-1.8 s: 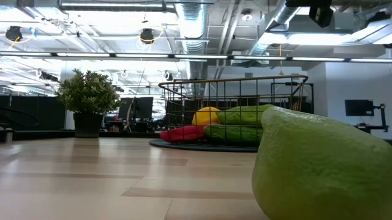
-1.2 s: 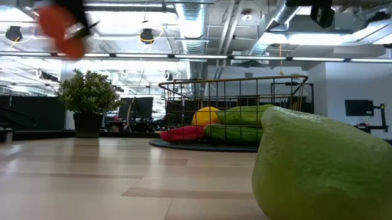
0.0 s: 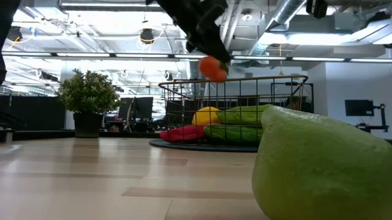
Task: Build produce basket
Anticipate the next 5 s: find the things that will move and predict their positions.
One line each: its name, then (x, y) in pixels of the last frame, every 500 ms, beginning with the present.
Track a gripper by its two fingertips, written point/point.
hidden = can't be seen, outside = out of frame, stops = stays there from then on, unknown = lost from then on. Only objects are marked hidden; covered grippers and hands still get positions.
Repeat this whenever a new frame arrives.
red tomato cluster: (213, 68) (221, 94) (217, 102) (214, 109) (213, 114) (213, 114) (213, 114) (219, 115) stops
wire basket: (233, 112) (233, 112) (233, 112) (233, 112) (233, 112) (234, 112) (234, 112) (240, 112) stops
yellow lemon: (207, 119) (207, 119) (203, 119) (199, 119) stops
light green bumpy gourd: (249, 116) (249, 116) (250, 117) (251, 117) (252, 117) (252, 117) (253, 117) (259, 118) stops
dark green cucumber: (245, 134) (245, 134) (245, 134) (245, 134) (245, 134) (245, 134) (247, 134) (256, 135) stops
robot's left gripper: (227, 61)/(228, 61) (233, 86)/(233, 86) (234, 100)/(234, 100) (233, 98)/(238, 95) (207, 39)/(212, 33) (139, 7)/(146, 6) (138, 4)/(144, 4) (137, 5)/(144, 4) (128, 4)/outside (42, 19)/(56, 6) outside
robot's right gripper: outside outside outside outside outside (315, 60)/(315, 60) (283, 105)/(283, 105) (279, 93)/(279, 93) outside outside outside

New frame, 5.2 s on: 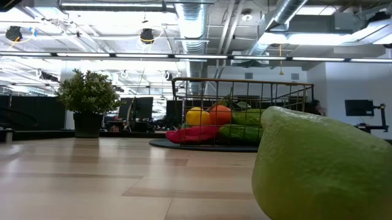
yellow lemon: hidden hidden hidden hidden (39, 144) (69, 143) (107, 142) (145, 141) (153, 141) (155, 141) (160, 141)
robot's left gripper: outside outside outside outside outside (80, 128)/(67, 121) (116, 91)/(81, 94) (151, 91)/(116, 94) (168, 85)/(123, 89) (174, 126)/(125, 134) (177, 148)/(131, 156)

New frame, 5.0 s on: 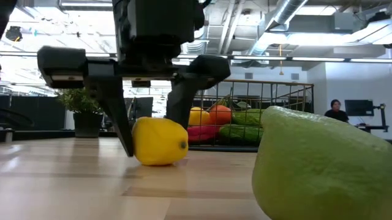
yellow lemon: (160, 141) (189, 128) (234, 40) (230, 59) (227, 79) (213, 105) (211, 110) stops
robot's left gripper: (177, 148)/(131, 156) (195, 132)/(168, 138) (233, 49)/(228, 49) (236, 57)/(238, 57) (225, 83)/(228, 81) (213, 110)/(215, 110) (211, 111)/(216, 112) (209, 90)/(216, 89) (183, 21)/(190, 18) outside (123, 6)/outside

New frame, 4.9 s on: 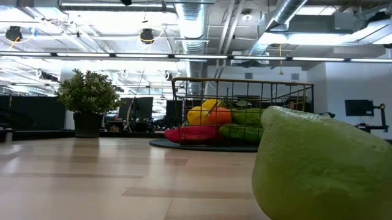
pale green chayote: (328, 172) (328, 172) (324, 169) (317, 157) (344, 153) (344, 153) (345, 153) hidden hidden hidden hidden
robot's left gripper: (129, 5)/outside outside outside outside outside outside outside outside outside outside outside
robot's right gripper: outside outside (313, 124)/(313, 124) (230, 140)/(230, 140) (227, 71)/(227, 71) (368, 49)/(361, 70) (310, 127)/(321, 129) (315, 145)/(325, 143) (372, 134)/(372, 135) outside outside

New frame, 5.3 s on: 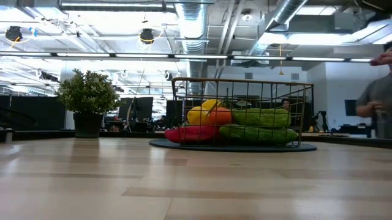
pale green chayote: hidden hidden hidden hidden hidden (318, 16) (287, 9) (269, 5) (298, 18) (279, 41) (260, 64)
robot's left gripper: outside outside outside outside outside outside outside outside (131, 6)/outside (132, 8)/outside (129, 9)/outside
robot's right gripper: outside outside outside outside outside (300, 51)/(304, 58) (248, 50)/(251, 51) (267, 11)/(271, 14) (294, 30)/(299, 33) (249, 39)/(253, 47) (237, 67)/(241, 72)

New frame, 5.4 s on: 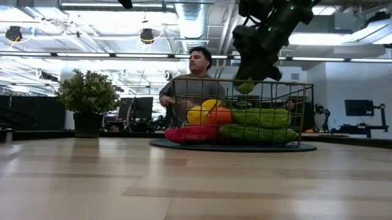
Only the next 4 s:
yellow lemon: (212, 109) (212, 109) (212, 109) (212, 109) (212, 109) (211, 110) (207, 114) (204, 117) (204, 117)
pale green chayote: (244, 83) (246, 94) (247, 105) (249, 114) stops
robot's left gripper: (129, 9)/outside (129, 9)/outside (128, 9)/outside (131, 8)/(130, 0) (132, 8)/(129, 0) (132, 7)/(130, 0) (132, 8)/(130, 0) (134, 6)/(133, 2) (134, 9)/(139, 13)
robot's right gripper: (234, 85)/(239, 89) (236, 89)/(241, 93) (231, 74)/(244, 86) (259, 44)/(262, 50) (281, 34)/(281, 34) (254, 110)/(254, 110) (233, 107)/(233, 107) (227, 58)/(227, 58) outside

